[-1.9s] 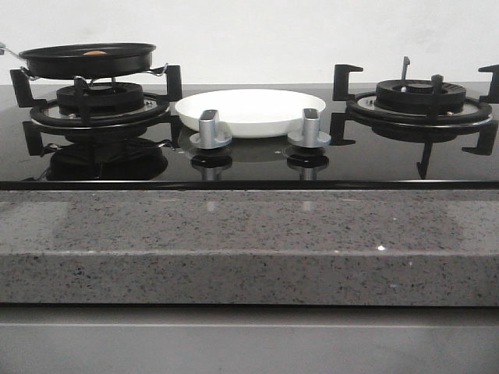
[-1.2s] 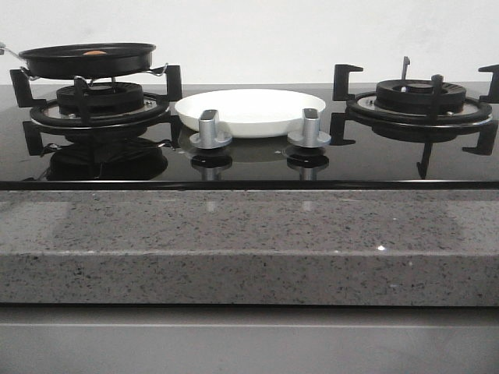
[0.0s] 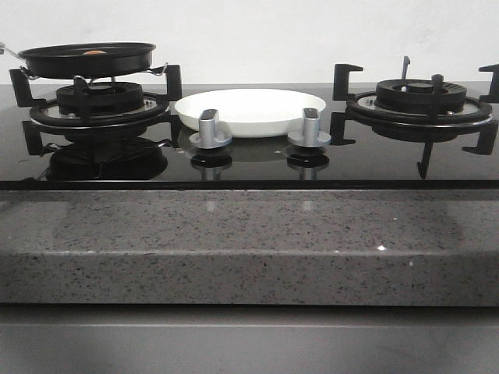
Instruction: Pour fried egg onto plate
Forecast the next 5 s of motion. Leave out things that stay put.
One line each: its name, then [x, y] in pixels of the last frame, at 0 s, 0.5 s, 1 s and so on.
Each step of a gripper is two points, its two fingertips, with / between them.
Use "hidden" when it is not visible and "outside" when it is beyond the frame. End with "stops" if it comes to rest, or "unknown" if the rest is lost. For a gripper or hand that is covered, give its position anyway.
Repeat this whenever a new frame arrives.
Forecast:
white plate: [250, 113] [250, 113] [250, 113] [250, 113] [250, 113] [250, 113] [250, 113] [250, 113] [253, 97] [253, 55] [254, 13]
right gripper: outside outside outside [412, 42]/[463, 44] [368, 56]/[414, 62] [319, 81]/[357, 89] [307, 99]/[336, 105] [310, 111]/[328, 115] [315, 107]/[321, 110] outside outside

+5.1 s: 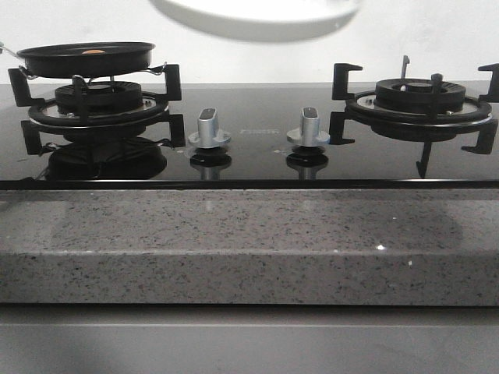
white plate: [254, 4] [259, 74] [260, 103] stops
black frying pan: [86, 60] [86, 60] [86, 60] [86, 60] [86, 60] [86, 60] [86, 60] [86, 60] [86, 60] [89, 57] [88, 24]
fried egg: [92, 56] [92, 56] [92, 56] [92, 56] [92, 56] [92, 56] [92, 56] [92, 56] [92, 56] [92, 55] [87, 22]

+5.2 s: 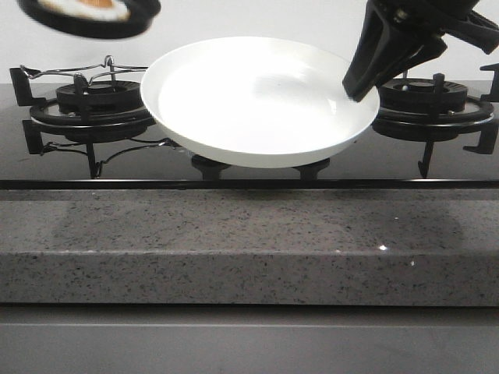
white plate: [260, 103] [260, 103] [260, 103] [260, 103] [261, 107] [263, 113] stops
black frying pan: [87, 8] hidden hidden hidden [223, 0] [196, 0] [134, 6] [100, 21] [96, 36] [93, 51] [90, 60]
fried egg: [85, 6] hidden hidden hidden [219, 49] [225, 122] stops

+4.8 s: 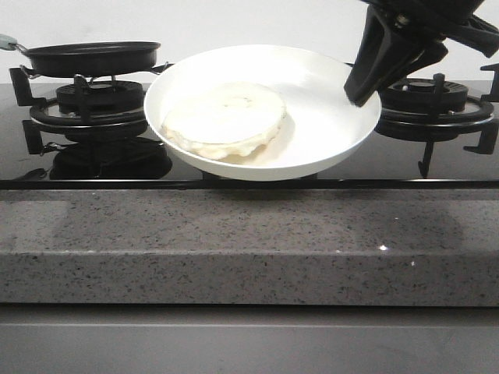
white plate: [263, 113] [263, 113] [263, 113] [255, 89] [254, 66] [259, 65] [255, 112] stops
fried egg: [225, 122] [225, 122] [225, 122] [219, 98] [223, 74] [232, 71] [229, 110] stops
right gripper: [354, 101]/[364, 104] [354, 101]/[364, 104] [354, 101]/[364, 104] [349, 78]/[359, 80] [337, 58]/[346, 59] [323, 58]/[333, 60] [306, 88]/[337, 93] [322, 15]/[361, 23] outside outside outside

